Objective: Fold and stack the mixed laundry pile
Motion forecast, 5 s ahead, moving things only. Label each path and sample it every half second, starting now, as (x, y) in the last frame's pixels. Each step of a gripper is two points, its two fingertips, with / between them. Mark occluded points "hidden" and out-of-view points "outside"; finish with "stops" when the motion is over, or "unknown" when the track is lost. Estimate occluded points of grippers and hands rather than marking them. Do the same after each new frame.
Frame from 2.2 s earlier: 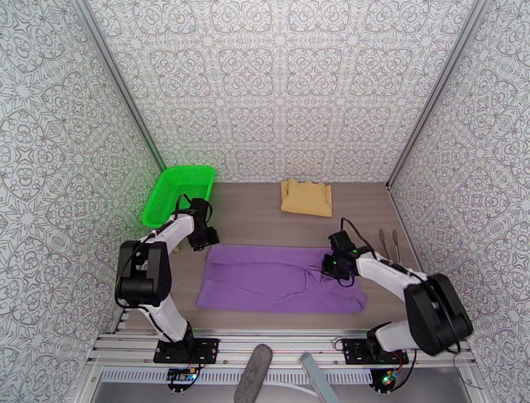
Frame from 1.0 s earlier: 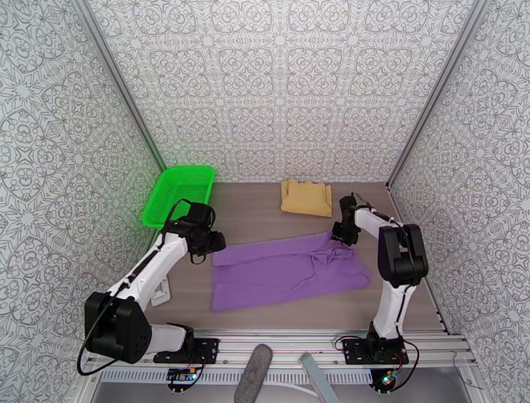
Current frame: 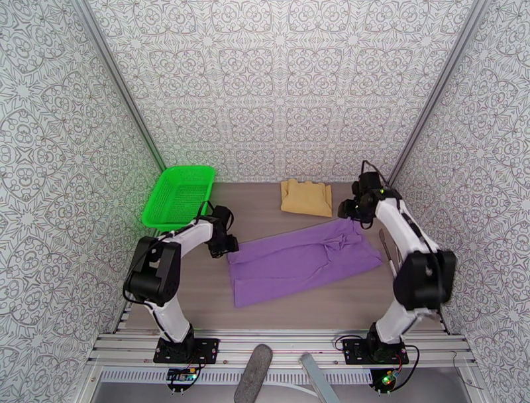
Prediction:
purple t-shirt: (298, 260) (298, 260) (298, 260) (298, 260) (298, 260) (304, 259) (314, 256) (318, 254) stops
left gripper: (235, 251)/(224, 255) (235, 251)/(224, 254) (231, 251)/(229, 252) (231, 252)/(229, 253) (231, 255)/(229, 255) (238, 248)/(236, 248) (265, 232)/(263, 232) (287, 231)/(285, 231) (291, 230)/(288, 230) (294, 229)/(291, 229) (296, 231)/(293, 231)
right gripper: (340, 216)/(356, 221) (260, 262)/(266, 281) (219, 289)/(231, 307) (219, 293)/(231, 308) (227, 301)/(229, 303) (241, 295)/(243, 298) (272, 282)/(274, 285) (294, 280)/(296, 282) (298, 280)/(300, 283) (302, 278)/(304, 281) (306, 279)/(307, 282)

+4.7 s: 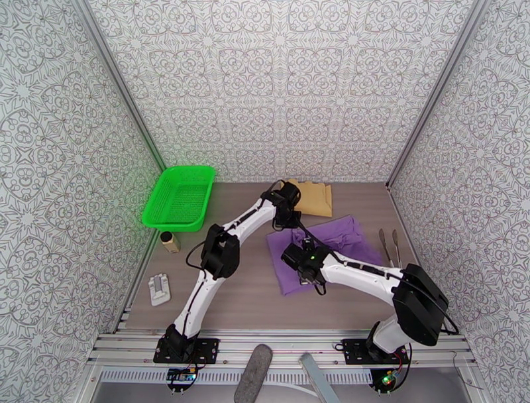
purple t-shirt: (320, 254) (320, 253) (320, 253) (320, 253) (320, 253) (322, 253) (319, 247) (318, 245) (317, 245) (317, 245) (311, 244)
left gripper: (295, 228)/(292, 228) (299, 230)/(291, 230) (299, 223)/(283, 223) (286, 227)/(272, 227) (277, 240)/(273, 240) (276, 241)/(273, 241) (274, 225)/(270, 226) (273, 240)/(265, 240) (272, 260)/(261, 261) (271, 265)/(264, 265) (265, 258)/(262, 258)
right gripper: (304, 277)/(306, 279) (305, 274)/(310, 281) (306, 261)/(314, 276) (305, 261)/(315, 270) (297, 247)/(309, 249) (307, 242)/(311, 243) (314, 246)/(321, 249) (316, 250)/(324, 253) (318, 253)/(325, 255) (320, 258)/(330, 260) (322, 260)/(336, 263)

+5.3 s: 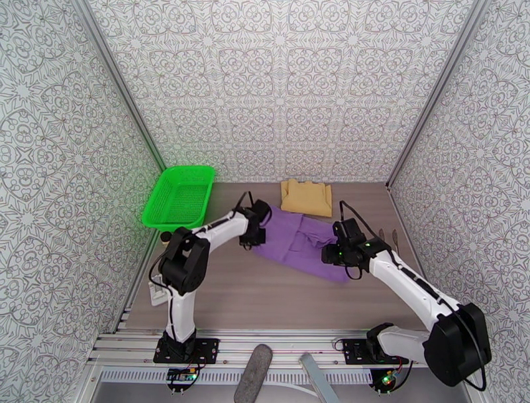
purple t-shirt: (301, 244) (279, 241) (270, 239) (270, 239) (270, 239) (267, 241) (263, 245) (259, 249) stops
left gripper: (256, 245)/(253, 245) (245, 215)/(239, 215) (250, 225)/(239, 226) (256, 268)/(245, 270) (258, 285)/(253, 287) (251, 288)/(249, 289) (241, 290)/(238, 291) (230, 292)/(228, 294) (232, 283)/(229, 290) (241, 267)/(237, 284) (234, 292)/(231, 313)
right gripper: (324, 260)/(340, 262) (326, 262)/(344, 264) (325, 263)/(344, 265) (323, 263)/(342, 265) (322, 267)/(342, 269) (322, 271)/(342, 273) (322, 274)/(342, 276) (321, 277)/(342, 279) (316, 272)/(337, 275) (309, 263)/(330, 268) (307, 262)/(328, 267)

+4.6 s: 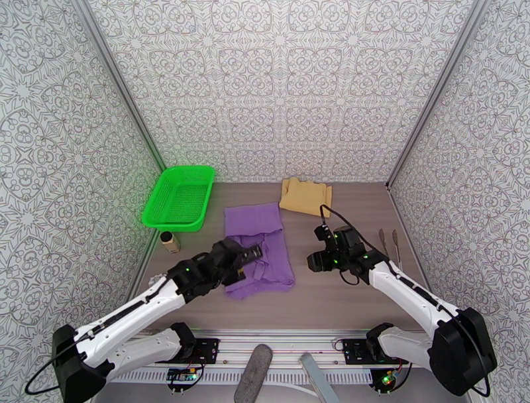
purple t-shirt: (258, 250) (258, 250) (258, 250) (257, 250) (256, 250) (256, 250) (255, 249) (254, 248) (254, 246) (255, 242) (256, 237)
left gripper: (242, 265)/(238, 284) (234, 292)/(231, 312) (229, 294)/(229, 305) (228, 293)/(227, 301) (227, 291)/(226, 296) (225, 289)/(225, 292) (224, 288)/(224, 291) (223, 287)/(223, 290) (224, 285)/(224, 287) (227, 275)/(227, 278) (228, 259)/(228, 262)
right gripper: (308, 262)/(329, 267) (307, 262)/(328, 267) (307, 262)/(328, 267) (302, 268)/(321, 266) (297, 273)/(313, 266) (292, 279)/(306, 265) (289, 282)/(297, 272) (286, 284)/(289, 279) (285, 284)/(285, 281) (287, 275)/(287, 272) (285, 258)/(285, 255)

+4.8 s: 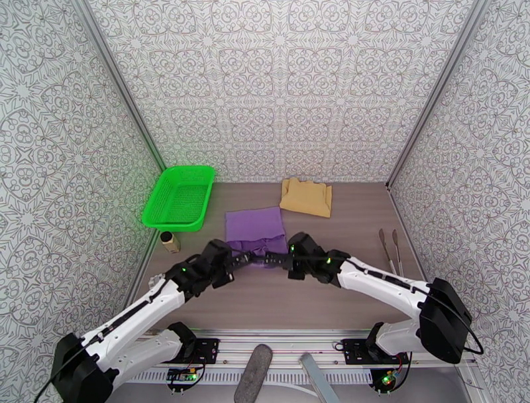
purple t-shirt: (256, 238) (256, 235) (255, 232) (255, 230) (255, 230) (255, 230) (255, 230) (255, 230) (258, 229) (263, 229) (267, 228)
left gripper: (228, 267)/(228, 269) (229, 248)/(229, 251) (231, 229)/(231, 232) (232, 211)/(233, 217) (227, 200)/(239, 211) (212, 202)/(234, 201) (217, 221)/(233, 220) (223, 229)/(229, 228) (230, 229)/(233, 228) (238, 228)/(240, 227) (246, 227)/(248, 226)
right gripper: (287, 265)/(287, 262) (283, 247)/(283, 245) (278, 230)/(278, 228) (273, 217)/(276, 211) (273, 212)/(287, 202) (282, 211)/(301, 211) (279, 218)/(295, 218) (279, 224)/(287, 224) (281, 225)/(284, 225) (282, 224)/(285, 224) (284, 222)/(287, 222)

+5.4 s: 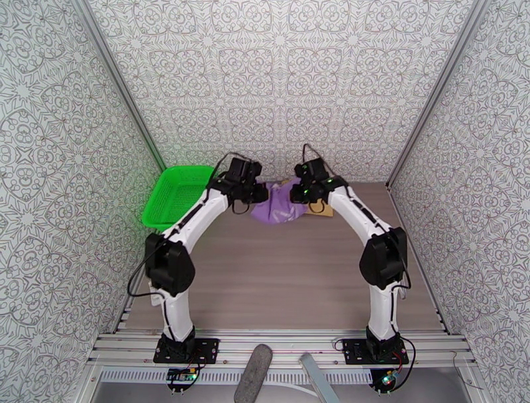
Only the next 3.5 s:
purple t-shirt: (280, 201) (304, 188) (306, 197) stops
left gripper: (258, 200)/(261, 200) (277, 189)/(280, 189) (276, 197)/(287, 197) (236, 197)/(254, 195) (197, 197)/(221, 194) (171, 236)/(204, 231) (170, 236)/(203, 229) (174, 234)/(206, 230)
right gripper: (297, 201)/(300, 201) (325, 188)/(328, 188) (325, 200)/(333, 201) (338, 212)/(355, 216) (351, 223)/(378, 231) (348, 241)/(382, 246) (343, 227)/(375, 230) (342, 231)/(374, 233)

